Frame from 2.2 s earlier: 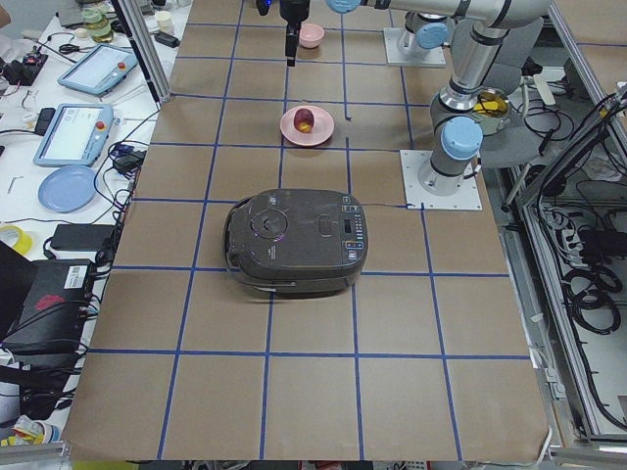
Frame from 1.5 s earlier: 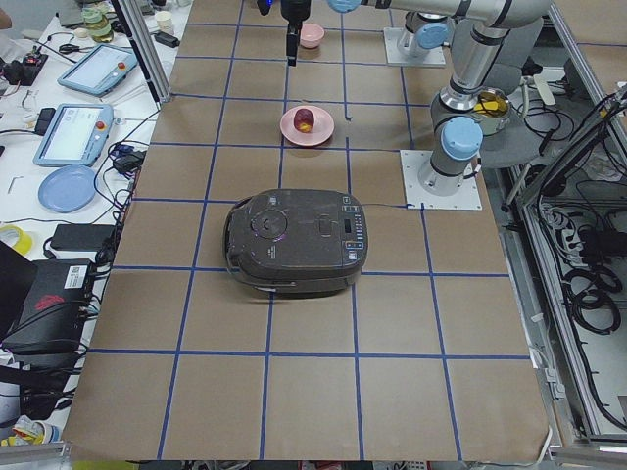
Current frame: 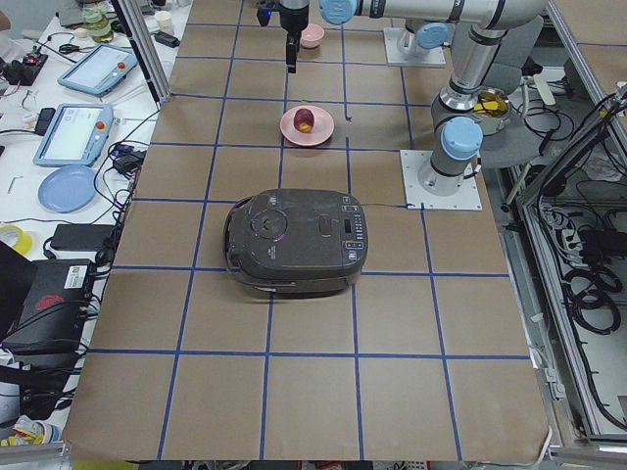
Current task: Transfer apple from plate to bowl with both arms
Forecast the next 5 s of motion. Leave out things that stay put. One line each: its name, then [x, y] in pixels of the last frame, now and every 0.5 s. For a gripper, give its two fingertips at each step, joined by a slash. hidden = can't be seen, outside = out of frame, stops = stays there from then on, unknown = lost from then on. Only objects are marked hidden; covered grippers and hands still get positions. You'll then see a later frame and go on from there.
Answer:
robot's left gripper: [292, 75]/[295, 56] [288, 73]/[291, 55] [288, 74]/[291, 55] [288, 74]/[292, 55] [293, 89]/[296, 70] [301, 113]/[304, 95] [302, 125]/[305, 108] [303, 129]/[305, 112] [302, 131]/[304, 114] [300, 128]/[302, 114] [298, 122]/[300, 109]
robot's right gripper: outside outside outside outside outside outside [294, 10]/outside [306, 36]/[307, 25] [309, 37]/[309, 34] [306, 33]/[306, 32] [298, 45]/[298, 44]

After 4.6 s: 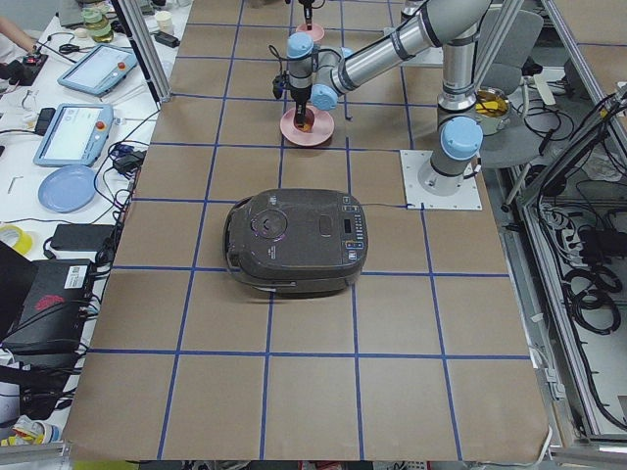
red-yellow apple: [304, 120] [302, 114] [301, 107] [303, 92] [305, 70] [306, 63] [308, 66] stops
small pink bowl: [311, 35] hidden hidden hidden [310, 72] stops
robot's left gripper: [300, 128]/[302, 114] [298, 121]/[300, 109] [298, 117]/[300, 104] [305, 99]/[305, 86] [308, 79]/[305, 65] [304, 67]/[299, 53] [306, 75]/[301, 62] [307, 75]/[302, 61] [302, 66]/[296, 47] [297, 66]/[297, 47] [285, 70]/[286, 50]
robot's right gripper: [305, 33]/[305, 32] [299, 49]/[299, 48] [307, 67]/[307, 67] [293, 55]/[294, 47] [287, 8]/outside outside stops

